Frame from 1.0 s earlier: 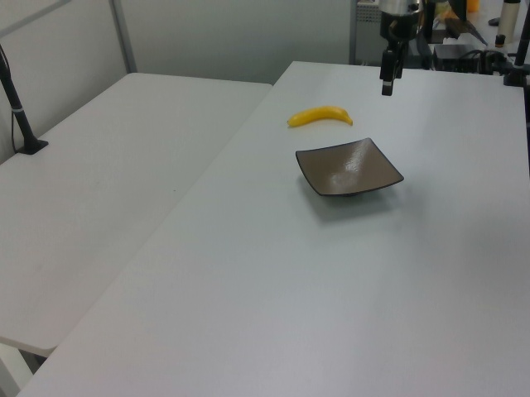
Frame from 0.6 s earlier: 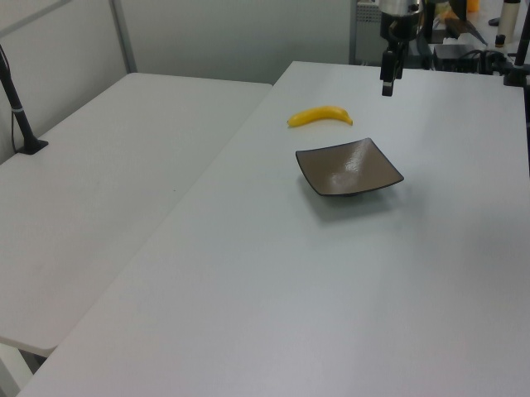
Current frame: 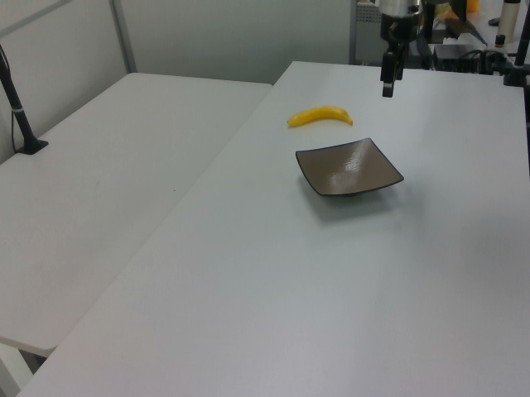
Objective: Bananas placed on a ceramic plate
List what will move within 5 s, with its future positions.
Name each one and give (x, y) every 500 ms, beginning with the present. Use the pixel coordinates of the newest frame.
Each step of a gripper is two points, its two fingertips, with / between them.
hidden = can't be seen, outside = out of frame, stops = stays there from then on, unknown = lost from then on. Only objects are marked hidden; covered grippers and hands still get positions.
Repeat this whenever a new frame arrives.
gripper: (397, 80)/(388, 96) (386, 73)/(379, 90) (387, 63)/(387, 82) (375, 51)/(375, 74) (355, 62)/(353, 85) (336, 72)/(333, 95) (324, 86)/(320, 110) (319, 94)/(315, 118) (324, 99)/(319, 122) (321, 109)/(319, 117) (317, 110)/(316, 118)

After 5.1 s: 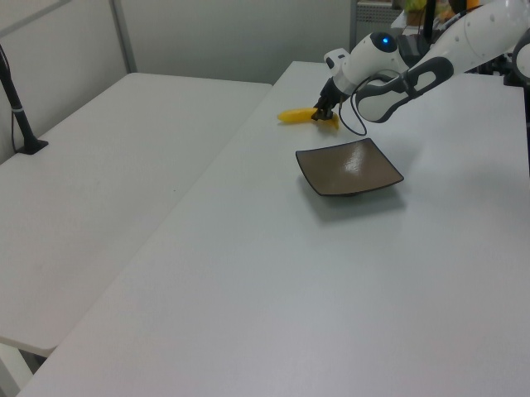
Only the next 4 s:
yellow banana: (310, 117) (306, 99) (316, 92) (335, 96) (345, 112) (346, 159) (341, 170) stops
gripper: (316, 110)/(315, 117) (311, 90)/(309, 98) (325, 88)/(322, 95) (342, 95)/(340, 101) (358, 109)/(355, 114) (360, 114)/(354, 126) (367, 109)/(359, 125) (401, 90)/(395, 107) (393, 76)/(385, 92)

